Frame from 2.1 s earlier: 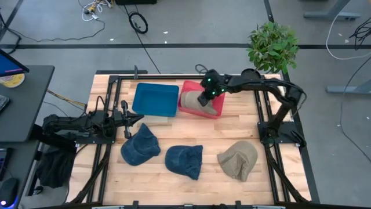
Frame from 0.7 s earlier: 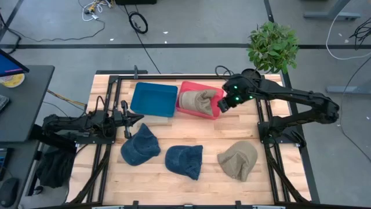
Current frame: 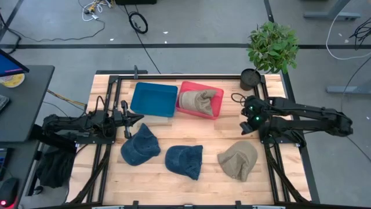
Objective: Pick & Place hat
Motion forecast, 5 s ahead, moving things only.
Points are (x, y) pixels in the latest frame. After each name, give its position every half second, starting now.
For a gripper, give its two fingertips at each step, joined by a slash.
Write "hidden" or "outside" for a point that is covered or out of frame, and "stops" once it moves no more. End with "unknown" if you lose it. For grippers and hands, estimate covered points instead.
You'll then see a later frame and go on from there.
beige cap: (238, 160) (238, 160) (238, 161) (238, 161) (235, 166) (228, 169) (212, 156) (201, 121) (198, 102) (200, 93) (202, 90)
robot's right gripper: (242, 134)/(242, 134) (244, 139)/(247, 138) (242, 140)/(247, 139) (244, 145)/(248, 143) (244, 152)/(247, 151) (234, 151)/(234, 151) (224, 144)/(224, 144) (213, 113)/(213, 113) (214, 102)/(214, 102) (217, 95)/(217, 95) (219, 92)/(219, 92)

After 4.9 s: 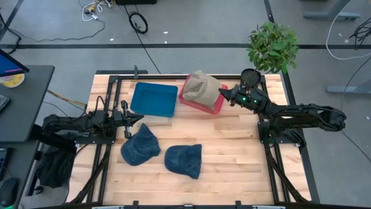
beige cap: (202, 88) (205, 94) (208, 90) (210, 91) (207, 95) (203, 98) stops
robot's right gripper: (219, 89)/(219, 89) (220, 90)/(220, 90) (223, 92)/(223, 92) (228, 94)/(228, 94) (226, 100)/(226, 100) (221, 104)/(222, 105) (219, 98)/(221, 99) (222, 97)/(224, 97) (219, 96)/(219, 96) (222, 101)/(222, 101) (220, 102)/(220, 102)

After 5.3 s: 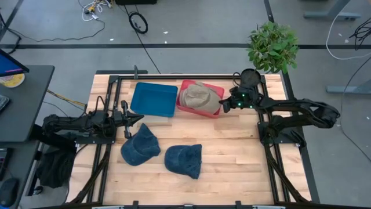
robot's right gripper: (219, 102)/(219, 102) (220, 91)/(220, 91) (216, 90)/(216, 90) (214, 99)/(214, 98) (219, 108)/(219, 107) (221, 108)/(221, 107) (233, 106)/(233, 105) (227, 109)/(227, 108) (225, 117)/(225, 116) (224, 117)/(224, 116) (231, 111)/(231, 109)

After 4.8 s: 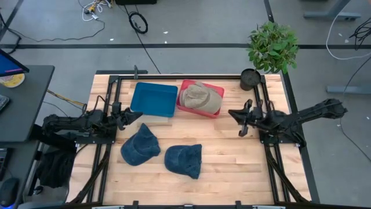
robot's left gripper: (143, 114)/(143, 114) (143, 114)/(143, 114) (144, 117)/(144, 117) (139, 118)/(139, 118) (132, 119)/(132, 119) (141, 117)/(141, 117) (143, 131)/(143, 131) (145, 144)/(145, 144) (152, 151)/(152, 151) (153, 153)/(161, 155) (161, 161)/(168, 164)
robot's right gripper: (228, 112)/(228, 111) (236, 109)/(236, 107) (231, 121)/(231, 119) (229, 124)/(229, 123) stops

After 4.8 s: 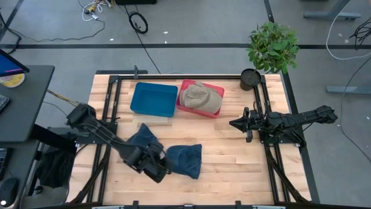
blue denim cap: (184, 160) (184, 160) (184, 160) (186, 162) (189, 164) (192, 167) (199, 154) (206, 142) (177, 116) (162, 102) (156, 96)
blue denim cap: (140, 146) (140, 146) (140, 146) (142, 147) (145, 148) (148, 149) (152, 149) (155, 150) stops
robot's left gripper: (160, 160)/(167, 163) (161, 167)/(168, 168) (161, 163)/(167, 164) (167, 153)/(173, 154) (170, 157)/(175, 158) (177, 163)/(179, 163) (187, 156)/(187, 156) (189, 141)/(189, 140) (164, 114)/(164, 114) (142, 106)/(142, 106) (142, 97)/(142, 97)

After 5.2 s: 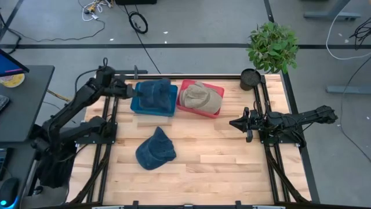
blue denim cap: (154, 94) (156, 97) (156, 99) (154, 102) stops
robot's left gripper: (143, 94)/(143, 94) (146, 95)/(146, 95) (147, 96)/(147, 96) (136, 100)/(139, 100) (137, 91)/(143, 91) (138, 94)/(144, 94) (136, 106)/(142, 106) (138, 112)/(144, 111) (141, 135)/(148, 134) (145, 158)/(151, 158) (137, 170)/(144, 171)

